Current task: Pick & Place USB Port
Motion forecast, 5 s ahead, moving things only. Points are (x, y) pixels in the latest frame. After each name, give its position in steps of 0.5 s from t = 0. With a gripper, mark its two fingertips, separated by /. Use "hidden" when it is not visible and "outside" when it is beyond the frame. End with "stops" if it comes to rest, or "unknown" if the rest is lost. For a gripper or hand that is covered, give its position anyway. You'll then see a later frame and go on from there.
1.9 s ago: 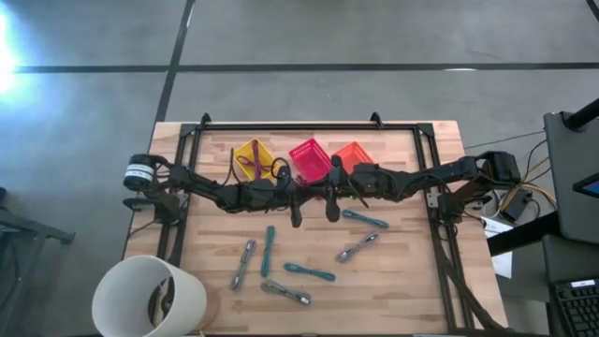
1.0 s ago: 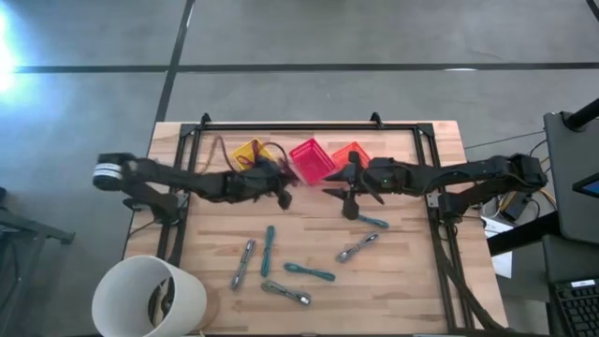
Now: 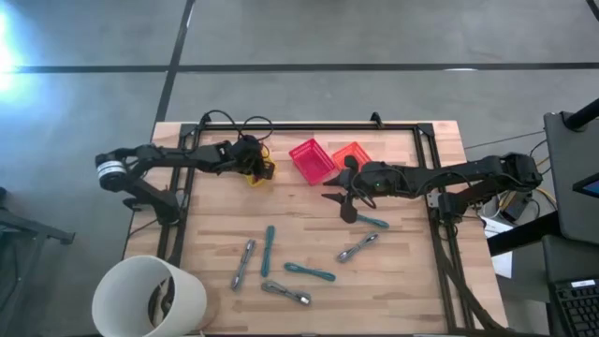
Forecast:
teal USB cable: (365, 219) (365, 219) (365, 219) (365, 219) (365, 219) (365, 219) (365, 219) (365, 219) (365, 219) (365, 219) (349, 208)
robot's left gripper: (263, 167)/(264, 167) (260, 165)/(264, 166) (252, 148)/(257, 150) (258, 140)/(262, 142) (257, 145)/(260, 147) (255, 148)/(258, 149) (276, 171)/(278, 174) (283, 185)/(284, 188) (290, 184)/(293, 191) (291, 179)/(294, 187) (291, 179)/(294, 187)
robot's right gripper: (322, 195)/(323, 185) (322, 194)/(323, 186) (323, 195)/(324, 186) (323, 195)/(324, 186) (323, 195)/(324, 186) (323, 195)/(324, 187) (327, 200)/(328, 191) (323, 213)/(323, 203) (347, 218)/(349, 208) (351, 222)/(353, 213) (341, 215)/(341, 214)

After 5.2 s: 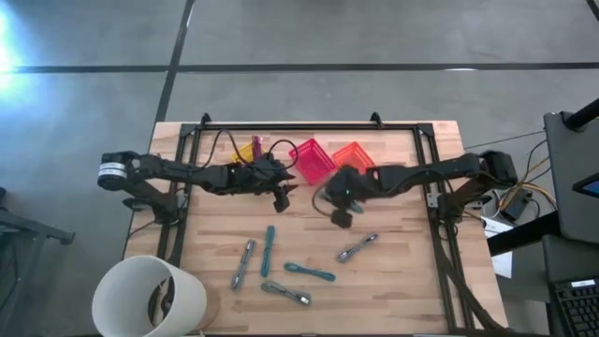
teal USB cable: (342, 202) (324, 167) (317, 159) (316, 162) stops
robot's left gripper: (294, 177)/(297, 185) (295, 177)/(297, 183) (293, 179)/(295, 184) (291, 180)/(294, 185) (291, 180)/(293, 185) (290, 181)/(292, 186) (290, 192)/(292, 197) (286, 208)/(288, 213) (282, 224)/(284, 229) stops
robot's right gripper: (328, 200)/(328, 198) (304, 154)/(305, 152) (298, 155)/(299, 153) (304, 157)/(304, 155) (304, 165)/(305, 160) (310, 166)/(312, 159) (316, 208)/(316, 200) (315, 243)/(314, 235) (312, 266)/(311, 258) (316, 271)/(315, 264) (313, 278)/(312, 272)

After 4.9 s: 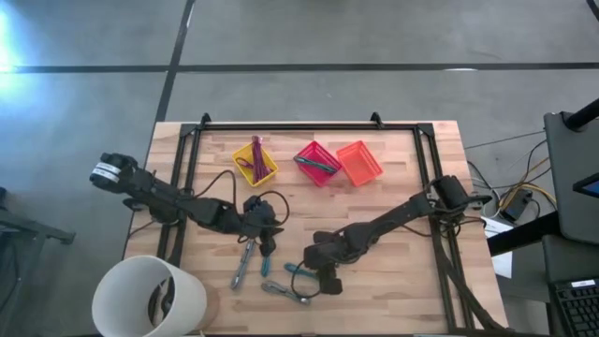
teal USB cable: (309, 271) (309, 272) (309, 270) (309, 242) (310, 182) (311, 163) stops
robot's left gripper: (281, 224)/(283, 229) (281, 224)/(283, 229) (281, 224)/(283, 229) (281, 224)/(283, 229) (281, 219)/(283, 224) (278, 219)/(281, 224) (276, 219)/(279, 224) (275, 227)/(277, 231) (267, 230)/(270, 233) (271, 233)/(274, 236) (282, 227)/(282, 227)
robot's right gripper: (315, 275)/(314, 268) (312, 279)/(310, 273) (312, 274)/(311, 269) (312, 248)/(312, 248) (310, 178)/(310, 178) (313, 160)/(313, 160) (312, 168)/(313, 164) (319, 167)/(321, 160) (319, 170)/(321, 165) (320, 172)/(321, 166) (318, 181)/(318, 176)

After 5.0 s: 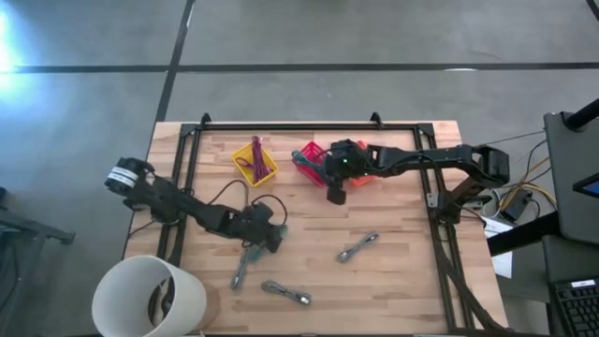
teal USB cable: (269, 244) (275, 242) (275, 242) (275, 241) (279, 228) (288, 215) (297, 202) (301, 201) (302, 203) (304, 201) (317, 183)
robot's left gripper: (280, 229)/(280, 229) (285, 221)/(285, 221) (282, 235)/(284, 242) (279, 233)/(282, 241) (284, 227)/(284, 228) (292, 199)/(292, 200) (299, 196)/(300, 197) (304, 196)/(304, 197) (305, 201)/(305, 202) stops
robot's right gripper: (318, 181)/(318, 175) (328, 180)/(328, 174) (330, 186)/(330, 181) (330, 186)/(330, 181) (330, 187)/(330, 182) (329, 191)/(328, 187) (309, 202)/(307, 196) (300, 211)/(297, 203) (298, 209)/(295, 200) (297, 206)/(297, 204) (313, 195)/(313, 195)

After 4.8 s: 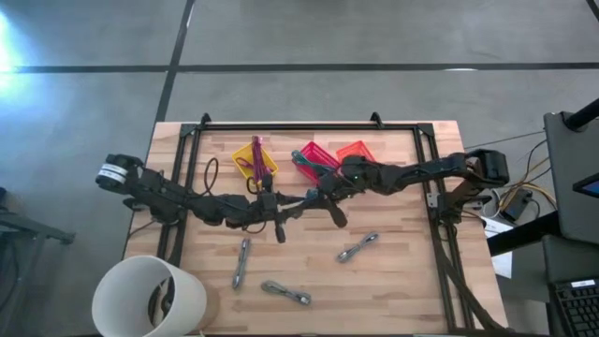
teal USB cable: (309, 196) (332, 159) (323, 154) (319, 154) stops
gray USB cable: (358, 247) (358, 247) (358, 247) (358, 247) (358, 247) (358, 247) (358, 247) (358, 247) (358, 247) (357, 246) (356, 231)
robot's right gripper: (302, 206)/(302, 206) (332, 161)/(332, 160) (322, 162)/(322, 161) (320, 163)/(320, 162) (319, 162)/(320, 158) (327, 154)/(329, 149) (342, 190)/(343, 185) (366, 233)/(365, 228) (363, 248)/(361, 242) (357, 247)/(355, 242) (352, 249)/(351, 248)

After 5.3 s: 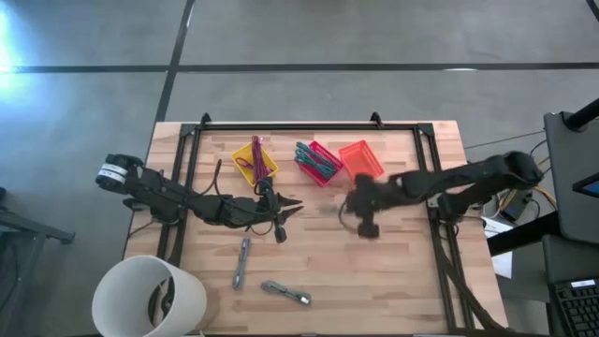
gray USB cable: (357, 210) (360, 175) (360, 156) (357, 159) stops
gray USB cable: (285, 292) (285, 292) (285, 292) (285, 292) (285, 292) (285, 292) (285, 292) (285, 292) (285, 292) (292, 279) (308, 236)
robot's left gripper: (301, 201)/(302, 206) (301, 201)/(303, 206) (301, 201)/(303, 206) (301, 202)/(302, 206) (301, 202)/(302, 206) (302, 206)/(303, 210) (294, 246)/(292, 252) (290, 273)/(286, 284) (283, 281)/(279, 292) (284, 282)/(283, 283) (301, 233)/(301, 234)
robot's right gripper: (347, 214)/(347, 214) (364, 154)/(365, 154) (357, 158)/(358, 158) (358, 162)/(358, 162) (357, 163)/(359, 160) (346, 166)/(348, 161) (335, 193)/(336, 188) (333, 193)/(334, 188) (333, 193)/(334, 188) (332, 194)/(333, 187) (329, 202)/(329, 196)

